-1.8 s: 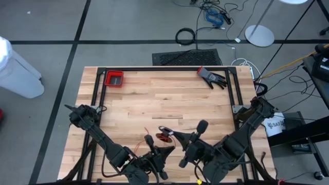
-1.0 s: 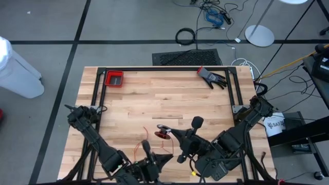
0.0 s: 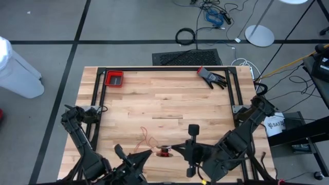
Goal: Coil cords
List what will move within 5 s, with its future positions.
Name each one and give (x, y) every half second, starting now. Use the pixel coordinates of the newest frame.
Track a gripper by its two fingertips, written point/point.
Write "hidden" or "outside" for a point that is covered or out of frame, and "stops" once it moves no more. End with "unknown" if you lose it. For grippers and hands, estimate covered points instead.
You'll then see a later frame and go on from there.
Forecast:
black wire spool: (164, 151) (166, 159) (172, 155) (179, 150) (178, 154) stops
red wire: (153, 146) (153, 150) (156, 149) (158, 149) stops
robot's left gripper: (152, 151)/(152, 151) (155, 156)/(155, 156) (156, 160)/(158, 165) (155, 155)/(157, 160) (162, 159)/(164, 165) (165, 164)/(166, 171) (169, 160)/(170, 166) stops
robot's right gripper: (171, 146)/(171, 146) (173, 154)/(173, 154) (175, 152)/(175, 152) (187, 145)/(187, 145) (185, 148)/(185, 148) (185, 146)/(185, 146) (185, 147)/(185, 147) stops

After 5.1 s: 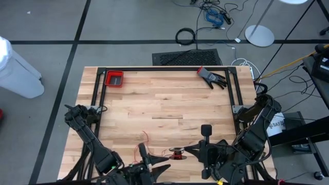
black wire spool: (177, 153) (177, 153) (177, 153) (177, 153) (177, 153) (177, 153) (177, 154) (177, 154) (177, 155) (176, 156) (172, 167)
red wire: (158, 151) (158, 151) (158, 151) (158, 151) (158, 151) (158, 151) (158, 151) (158, 151) (158, 152) (157, 153) (155, 158)
robot's left gripper: (169, 159)/(171, 165) (169, 160)/(170, 166) (171, 157)/(172, 163) (170, 156)/(171, 162) (169, 157)/(171, 163) (171, 157)/(173, 163) (172, 157)/(173, 163) (173, 156)/(174, 161) (174, 158)/(174, 158) (172, 161)/(172, 161) (168, 172)/(168, 172)
robot's right gripper: (184, 148)/(184, 148) (184, 148)/(184, 148) (184, 148)/(184, 148) (184, 148)/(184, 148) (184, 148)/(184, 148) (184, 148)/(184, 148) (184, 148)/(184, 148) (184, 150)/(184, 150) (183, 150)/(183, 149) (185, 158)/(185, 152) (185, 163)/(184, 157)

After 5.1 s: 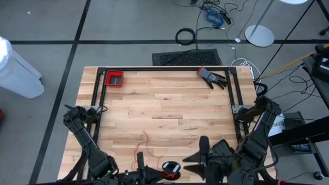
black wire spool: (171, 170) (171, 170) (171, 170) (170, 170) (169, 167) (171, 165) (179, 161) (186, 164) stops
red wire: (154, 159) (154, 159) (154, 159) (154, 159) (153, 157) (154, 157) (159, 156) (163, 157) stops
robot's left gripper: (168, 174)/(168, 174) (168, 174)/(168, 175) (168, 174)/(168, 174) (167, 174)/(168, 175) (167, 174)/(167, 178) (157, 165)/(159, 175) (159, 154)/(164, 164) (166, 152)/(169, 162) (170, 156)/(171, 167) stops
robot's right gripper: (184, 167)/(183, 162) (182, 172)/(180, 166) (177, 167)/(176, 162) (174, 166)/(174, 165) (174, 167)/(174, 167) (176, 158)/(176, 158) (184, 155)/(184, 155) (192, 160)/(192, 160) stops

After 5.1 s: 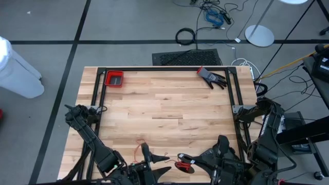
black wire spool: (185, 163) (185, 163) (185, 163) (185, 164) (186, 164) (187, 165) (187, 165) (186, 164) (179, 157) (170, 146) (162, 137)
red wire: (162, 158) (162, 158) (162, 158) (163, 158) (163, 159) (163, 159) (163, 159) (164, 157) (162, 153) (157, 149) (155, 144)
robot's left gripper: (170, 158)/(171, 167) (170, 160)/(171, 165) (169, 159)/(170, 165) (168, 156)/(169, 162) (168, 156)/(169, 162) (167, 158)/(168, 163) (167, 160)/(167, 160) (170, 150)/(170, 150) (173, 146)/(173, 146) (174, 147)/(174, 147) (174, 149)/(174, 149)
robot's right gripper: (192, 159)/(192, 159) (192, 159)/(192, 159) (192, 159)/(192, 159) (192, 159)/(192, 159) (192, 159)/(192, 159) (193, 161)/(193, 161) (193, 161)/(193, 161) (193, 160)/(193, 160) (188, 154)/(188, 154) (176, 143)/(176, 143) (169, 135)/(169, 135)

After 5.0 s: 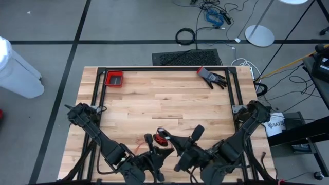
black wire spool: (162, 137) (163, 134) (163, 137) (162, 145) (161, 156) (160, 163) (164, 160) (179, 156) (188, 155) (191, 155) (192, 155)
red wire: (155, 144) (155, 143) (154, 146) (153, 149) (151, 155) (152, 159) (155, 157) (165, 156) (173, 156) stops
robot's left gripper: (174, 149)/(174, 149) (171, 153)/(171, 153) (164, 160)/(164, 160) (153, 155)/(153, 155) (150, 157)/(150, 157) (152, 157)/(152, 157) (157, 154)/(158, 157) (157, 152)/(158, 156) (172, 158)/(172, 164) (172, 158)/(171, 168) (171, 155)/(171, 166)
robot's right gripper: (169, 135)/(169, 135) (170, 132)/(170, 132) (169, 135)/(169, 135) (169, 141)/(169, 141) (166, 153)/(166, 153) (166, 161)/(166, 161) (168, 156)/(168, 156) (188, 154)/(188, 154) (196, 154)/(196, 154) (199, 153)/(199, 153) (199, 153)/(199, 153)

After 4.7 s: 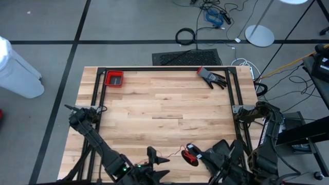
black wire spool: (192, 155) (192, 155) (192, 155) (192, 155) (190, 154) (185, 152) (179, 149) (169, 142) (160, 136) (158, 139) (163, 149)
red wire: (175, 157) (176, 157) (176, 157) (176, 157) (175, 156) (174, 155) (172, 153) (167, 148) (161, 144) (155, 147) (156, 153)
robot's left gripper: (170, 160)/(170, 170) (172, 153)/(173, 164) (171, 151)/(172, 162) (170, 152)/(171, 159) (170, 152)/(170, 154) (170, 154)/(170, 154) (173, 151)/(173, 151) (175, 154)/(175, 154) (163, 155)/(163, 155) (150, 155)/(150, 155) (148, 155)/(148, 155)
robot's right gripper: (199, 153)/(199, 153) (199, 153)/(199, 153) (199, 153)/(199, 153) (199, 153)/(199, 153) (199, 153)/(199, 153) (199, 153)/(199, 153) (186, 147)/(186, 147) (171, 136)/(171, 136) (165, 135)/(165, 135) (162, 138)/(162, 138) (172, 149)/(172, 149)

